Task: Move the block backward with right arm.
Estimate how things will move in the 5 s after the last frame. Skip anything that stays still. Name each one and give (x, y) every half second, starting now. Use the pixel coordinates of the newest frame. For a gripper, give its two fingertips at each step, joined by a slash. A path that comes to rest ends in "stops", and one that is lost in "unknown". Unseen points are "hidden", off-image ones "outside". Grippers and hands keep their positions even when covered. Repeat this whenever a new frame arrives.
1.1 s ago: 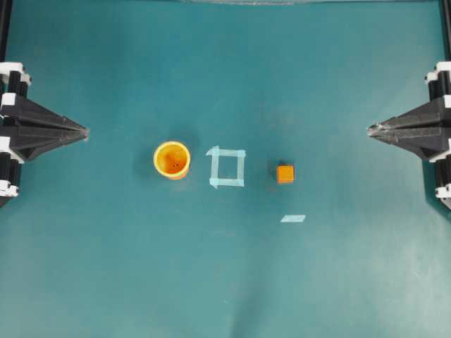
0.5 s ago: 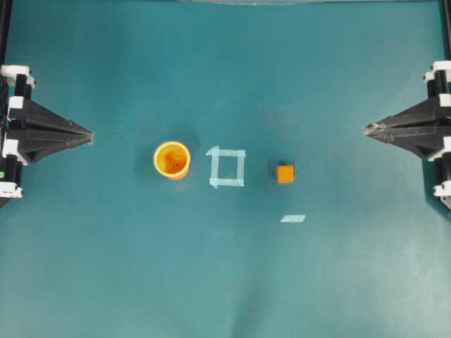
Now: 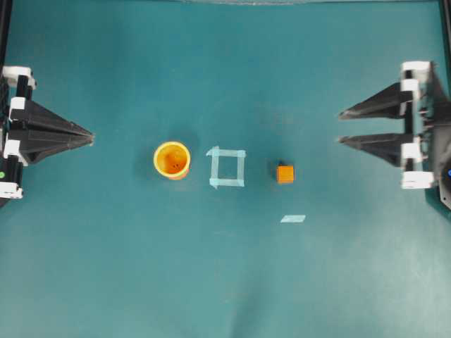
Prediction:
orange block: (285, 174) (285, 174) (285, 174) (285, 168) (286, 154) (289, 114) (297, 57) hidden hidden hidden hidden
robot's right gripper: (344, 152)/(343, 105) (296, 173)/(298, 130) (288, 195)/(287, 155) (278, 190)/(277, 159) (281, 176)/(281, 141) (278, 135)/(283, 101) (286, 54)/(300, 24) outside stops

